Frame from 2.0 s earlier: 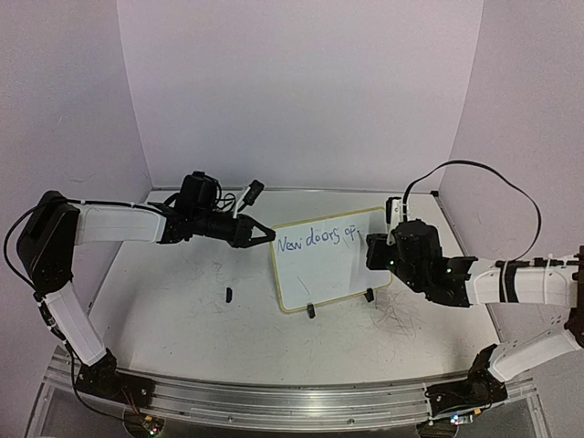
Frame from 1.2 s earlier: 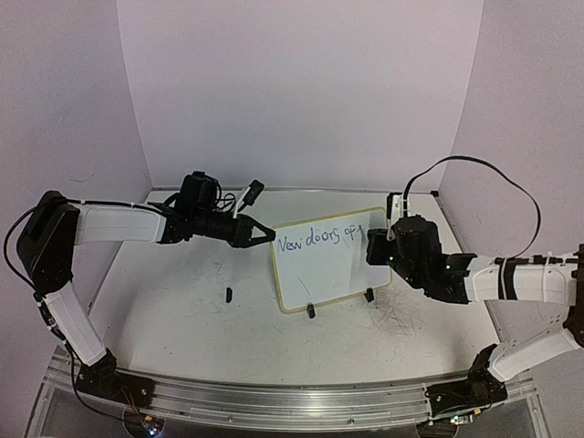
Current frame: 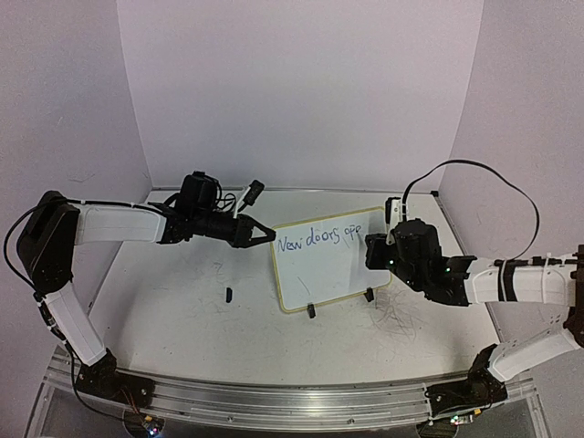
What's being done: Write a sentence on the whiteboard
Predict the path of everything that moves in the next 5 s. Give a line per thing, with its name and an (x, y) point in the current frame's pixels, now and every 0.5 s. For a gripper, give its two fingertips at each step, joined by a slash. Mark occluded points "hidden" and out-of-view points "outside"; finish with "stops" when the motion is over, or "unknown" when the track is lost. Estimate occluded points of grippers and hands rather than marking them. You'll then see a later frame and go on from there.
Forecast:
whiteboard marker: (370, 245) (371, 246) (377, 239) (374, 243) (375, 242) (375, 243) (375, 243) (373, 237) (376, 236) (379, 236) (385, 234)
robot's right gripper: (369, 238)/(372, 238) (371, 239)/(374, 239) (376, 231)/(379, 232) (373, 236)/(377, 236) (374, 230)/(377, 230) (373, 232)/(376, 232) (374, 237)/(377, 237) (373, 230)/(376, 230) (376, 229)/(379, 229) (377, 236)/(380, 237) (384, 228)/(387, 229)

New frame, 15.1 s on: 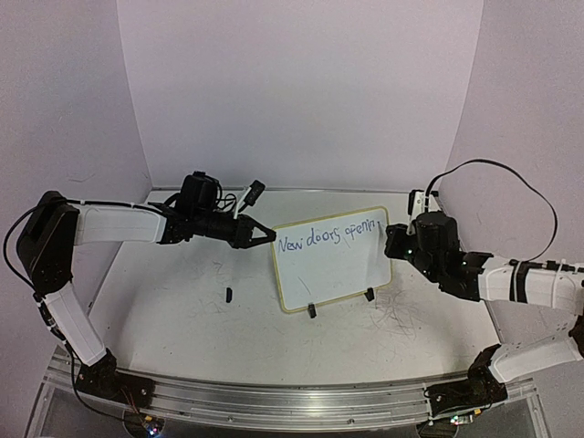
whiteboard marker: (391, 235) (389, 233) (389, 233) (388, 236) (389, 240) (390, 242) (389, 247) (391, 246) (395, 241) (402, 236) (436, 220)
robot's right gripper: (389, 228)/(392, 229) (389, 226)/(391, 227) (387, 226)/(390, 226) (387, 231)/(390, 232) (388, 230)/(391, 231) (388, 226)/(391, 226) (389, 243)/(392, 244) (387, 239)/(390, 239) (393, 235)/(396, 236) (395, 232)/(398, 233) (429, 220)/(431, 221)

